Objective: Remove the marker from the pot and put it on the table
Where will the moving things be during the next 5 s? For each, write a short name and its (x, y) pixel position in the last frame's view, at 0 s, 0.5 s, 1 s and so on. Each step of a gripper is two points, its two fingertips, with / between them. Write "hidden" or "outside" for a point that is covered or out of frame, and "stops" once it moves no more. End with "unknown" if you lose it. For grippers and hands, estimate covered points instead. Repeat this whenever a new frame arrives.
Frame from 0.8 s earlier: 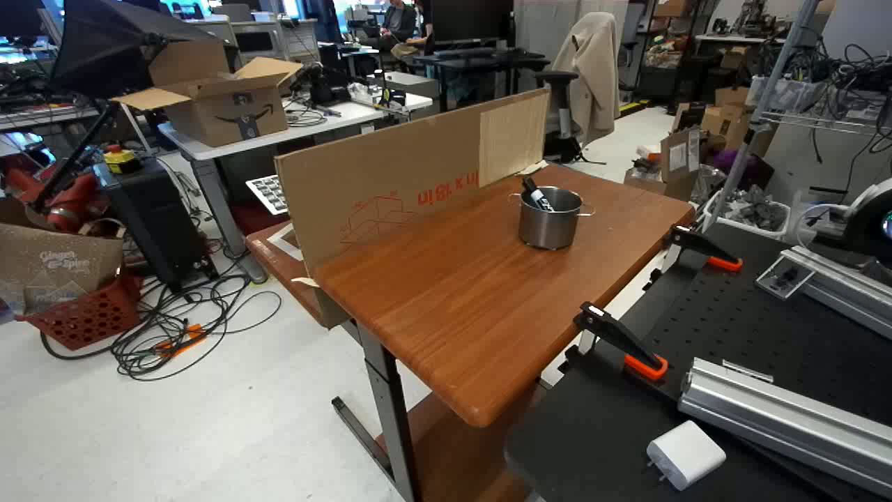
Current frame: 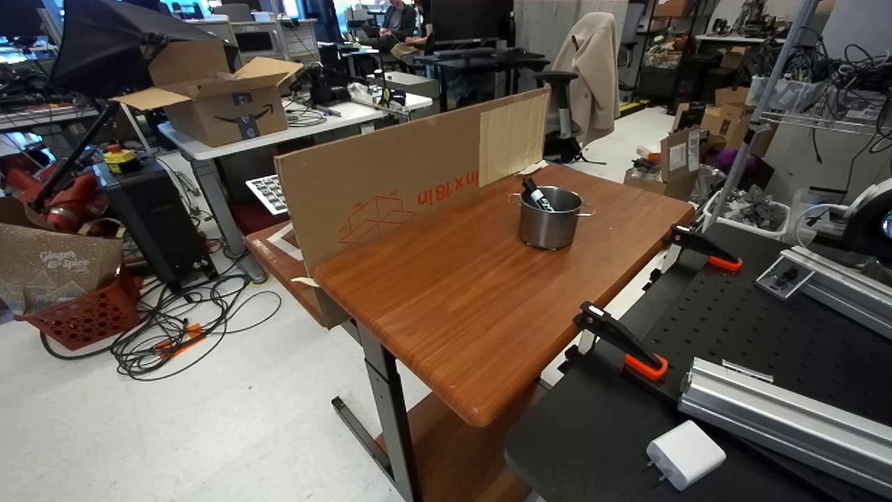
black and white marker: (545, 206) (545, 206) (545, 206) (545, 206) (545, 206) (545, 206) (545, 206) (545, 206) (546, 201) (548, 193) (544, 169)
gripper: outside outside (603, 45)/(571, 53) (562, 89)/(530, 99) (552, 131)/(519, 144) (547, 155)/(516, 168) (545, 172)/(515, 186) (533, 183)/(519, 190) (527, 183)/(521, 187) (531, 173)/(525, 176) (531, 142)/(524, 144)

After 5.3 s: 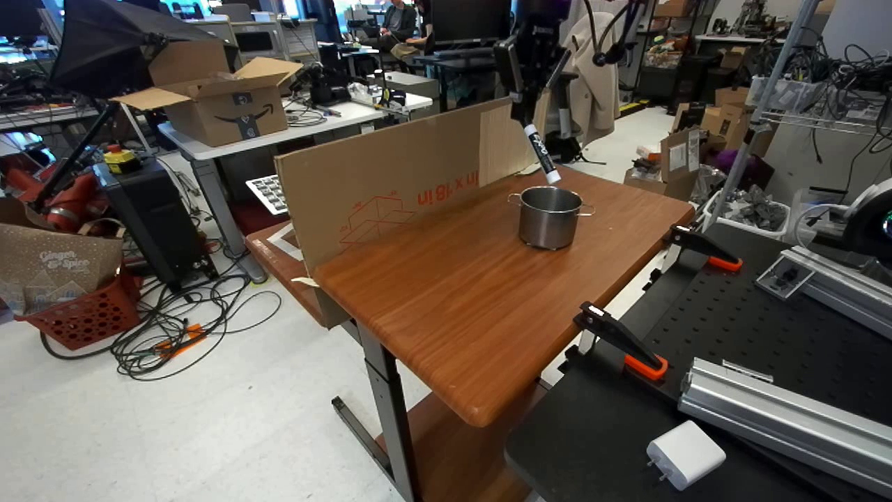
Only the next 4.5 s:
black and white marker: (539, 148) (525, 149) (506, 169) (486, 191) (472, 210) (478, 223) (483, 236) (485, 241) (482, 241) (475, 244)
gripper: (526, 118)/(519, 119) (515, 119)/(506, 118) (486, 128)/(477, 127) (468, 156)/(458, 155) (459, 187)/(449, 187) (458, 211)/(449, 213) (467, 225)/(458, 229) (475, 222)/(466, 225) (471, 225)/(461, 229) (481, 219)/(448, 231)

